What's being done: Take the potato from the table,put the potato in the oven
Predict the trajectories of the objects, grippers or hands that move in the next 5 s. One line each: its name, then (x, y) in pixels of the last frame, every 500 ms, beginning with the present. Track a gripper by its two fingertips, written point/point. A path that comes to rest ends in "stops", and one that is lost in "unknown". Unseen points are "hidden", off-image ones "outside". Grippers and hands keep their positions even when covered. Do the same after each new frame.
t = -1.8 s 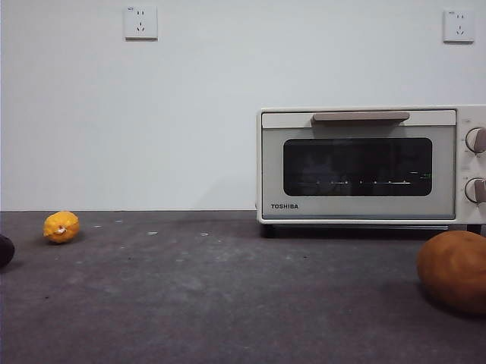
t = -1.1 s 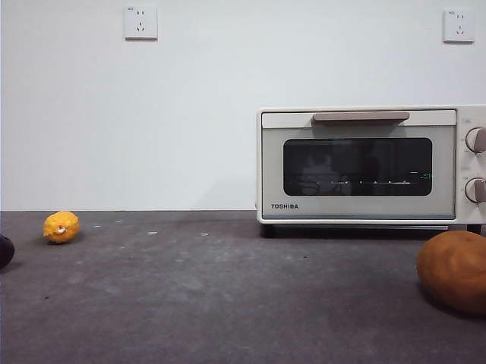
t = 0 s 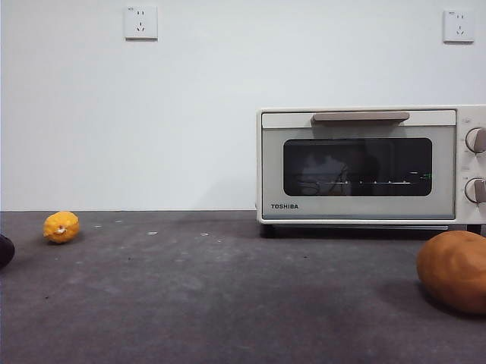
left gripper: outside outside (136, 11)/(137, 8) (227, 27)/(229, 24) (280, 48)/(282, 45) (307, 61)/(308, 58) (319, 73)/(320, 70) (327, 97)/(330, 94) (338, 112)/(341, 109) (342, 114)/(345, 111) (362, 128)/(366, 124)

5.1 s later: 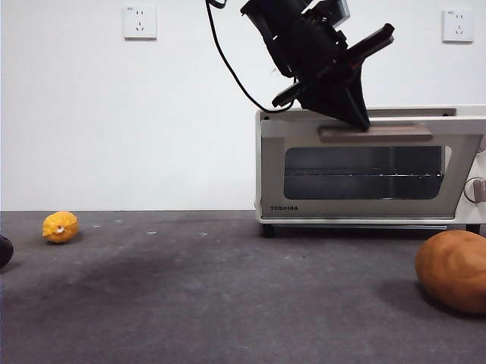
toaster oven door: (367, 168) (372, 181) (376, 209) (377, 225) stops
left gripper: (365, 130)/(369, 126) (358, 167)/(363, 164) (352, 190)/(357, 187) (345, 186)/(351, 184) outside outside outside outside outside outside outside
right gripper: outside outside outside outside outside outside (407, 28)/(465, 49) (389, 90)/(475, 94) (404, 198)/(484, 198) (407, 253)/(484, 253) (423, 275)/(484, 273)

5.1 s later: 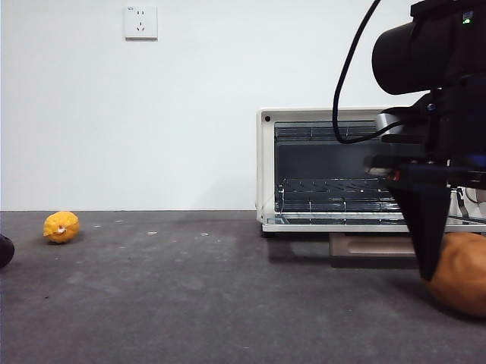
brown potato: (465, 275) (383, 133) (350, 134) (339, 163) (350, 164) (360, 165) (363, 168) stops
left gripper: outside outside outside outside outside outside outside outside outside (213, 185)/(217, 181) (239, 229)/(242, 225)
right gripper: (428, 279)/(484, 276) (350, 136)/(413, 136) (323, 134)/(375, 140) (317, 162)/(361, 170) (330, 163)/(370, 172) (330, 160)/(384, 169) (327, 165)/(395, 175) (343, 118)/(417, 132) outside outside outside

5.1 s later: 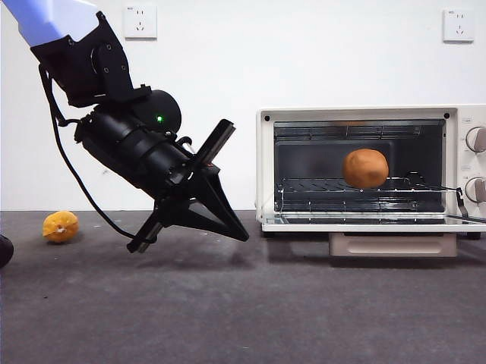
brown potato: (365, 169) (365, 169) (365, 169) (365, 169) (365, 168) (364, 164) (359, 159) (355, 162) (356, 165) stops
toaster oven door: (377, 226) (377, 226) (377, 226) (377, 225) (377, 222) (377, 211) (371, 181) (362, 165) stops
left gripper: (245, 240)/(248, 237) (252, 246)/(255, 243) (262, 245)/(265, 242) (269, 245)/(272, 242) (270, 241)/(273, 238) (277, 227)/(279, 224) (289, 173)/(292, 170) (292, 121)/(294, 118) (289, 110)/(291, 107) outside outside

